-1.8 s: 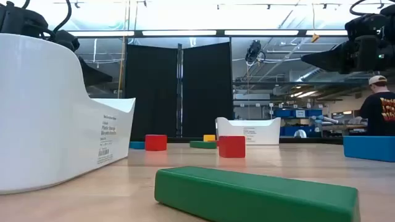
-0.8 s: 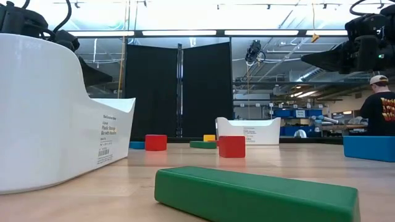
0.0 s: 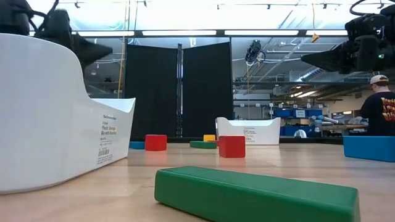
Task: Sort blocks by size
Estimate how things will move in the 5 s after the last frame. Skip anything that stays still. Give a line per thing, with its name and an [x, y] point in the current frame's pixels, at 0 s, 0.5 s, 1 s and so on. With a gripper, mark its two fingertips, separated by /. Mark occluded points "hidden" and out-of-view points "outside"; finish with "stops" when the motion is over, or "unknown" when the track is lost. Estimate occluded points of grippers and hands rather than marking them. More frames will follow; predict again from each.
robot's left gripper: [111, 52]/[111, 52] [105, 39]/[105, 38] [119, 48]/[118, 39] [96, 89]/[101, 84] [76, 113]/[81, 117] [69, 125]/[76, 129] [70, 128]/[76, 131] [62, 136]/[69, 139] [68, 137]/[75, 140] [69, 138]/[73, 139] [115, 103]/[118, 101]
robot's right gripper: [302, 59]/[302, 59] [303, 51]/[302, 51] [310, 24]/[309, 26] [308, 29]/[307, 31] [308, 28]/[307, 31] [308, 29]/[306, 32] [307, 31]/[306, 33] stops

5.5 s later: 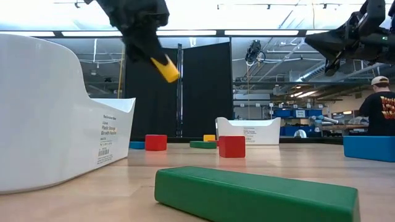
yellow flat block: [165, 68] [212, 81] [216, 73] [221, 72] [234, 98] hidden hidden hidden hidden hidden hidden
robot's left gripper: [166, 74]/[168, 69] [210, 84]/[215, 78] [219, 60]/[223, 54] [216, 82]/[221, 78] [231, 101]/[237, 97] [229, 85]/[238, 78] [180, 46]/[185, 38] [141, 43]/[145, 33] [142, 47]/[145, 36] stops
robot's right gripper: [305, 39]/[304, 41] [304, 41]/[303, 44] [304, 44]/[303, 46] [303, 43]/[302, 45] [303, 44]/[302, 46] [303, 44]/[302, 46] [286, 59]/[285, 62] [252, 96]/[251, 98] [237, 133]/[240, 131] [227, 150]/[231, 146] [172, 59]/[175, 67]

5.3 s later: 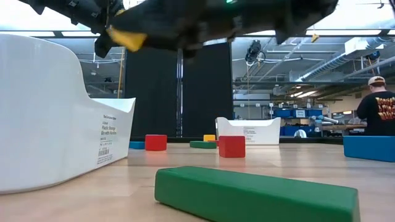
green flat block: [203, 145] [203, 145] [203, 145] [203, 145] [203, 145] [202, 145] [213, 134] [232, 117] [238, 111] hidden hidden
robot's left gripper: [142, 48]/[145, 37] [136, 61]/[139, 53] [142, 101]/[145, 98] [185, 108]/[188, 108] [205, 122]/[203, 126] [204, 140]/[199, 145] [200, 151]/[198, 153] [230, 124]/[231, 123] [240, 105]/[245, 103] [237, 113]/[247, 110] [229, 83]/[238, 79]
robot's right gripper: [113, 29]/[120, 40] [73, 20]/[94, 42] [216, 26]/[219, 38] [251, 7]/[251, 19] [265, 5]/[262, 16] [267, 4]/[263, 15] [267, 5]/[263, 15] outside/[266, 9] outside/[270, 2] stops

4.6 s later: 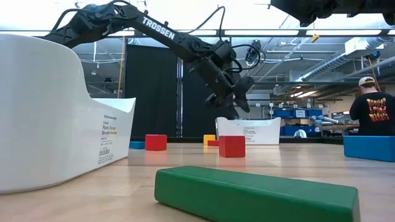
robot's left gripper: [236, 114]/[247, 110] [226, 71]/[234, 67] [208, 29]/[214, 25] [178, 42]/[183, 37] [138, 58]/[142, 51] [135, 58]/[139, 50] stops
robot's right gripper: outside/[270, 2] outside/[270, 6] [256, 31]/[255, 37] [225, 44]/[227, 49] [165, 92]/[174, 94] [148, 135]/[161, 133] [147, 131]/[161, 129] [152, 137]/[164, 134] [152, 139]/[161, 136] stops

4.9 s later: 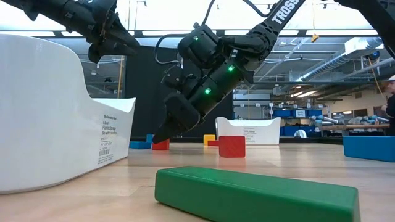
red cube: [160, 142] [160, 142] [160, 142] [160, 142] [160, 142] [160, 142] [159, 142] [157, 141] [132, 65] [116, 27] hidden
robot's right gripper: [154, 141]/[162, 138] [159, 146]/[167, 142] [156, 143]/[165, 139] [157, 143]/[165, 139] [158, 143]/[165, 139] [157, 142]/[164, 139] [151, 151]/[156, 148] [150, 146]/[154, 143] [117, 62]/[123, 67] [100, 13]/[107, 25] [99, 10]/[111, 28]

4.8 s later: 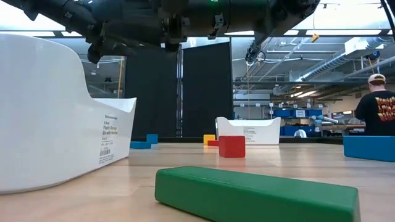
blue flat block: [139, 145] [139, 145] [139, 145] [139, 145] [139, 145] [149, 136] [164, 122] [201, 102] [228, 101] hidden hidden
robot's left gripper: [135, 57]/[139, 49] [132, 79]/[137, 72] [156, 106]/[158, 104] [147, 132]/[135, 135] [147, 140]/[133, 142] [138, 152]/[126, 155] [142, 148]/[137, 150] [210, 100]/[215, 98] [228, 104]/[233, 101] [222, 109]/[237, 104] [208, 76]/[218, 70]
robot's right gripper: [98, 10]/[109, 28] [151, 4]/[157, 18] [237, 29]/[237, 39] [243, 29]/[242, 39] [243, 30]/[242, 39] [243, 29]/[242, 38] [243, 29]/[242, 38] [246, 29]/[242, 37] [249, 33]/[244, 40] [249, 35]/[244, 42] [249, 36]/[244, 43]

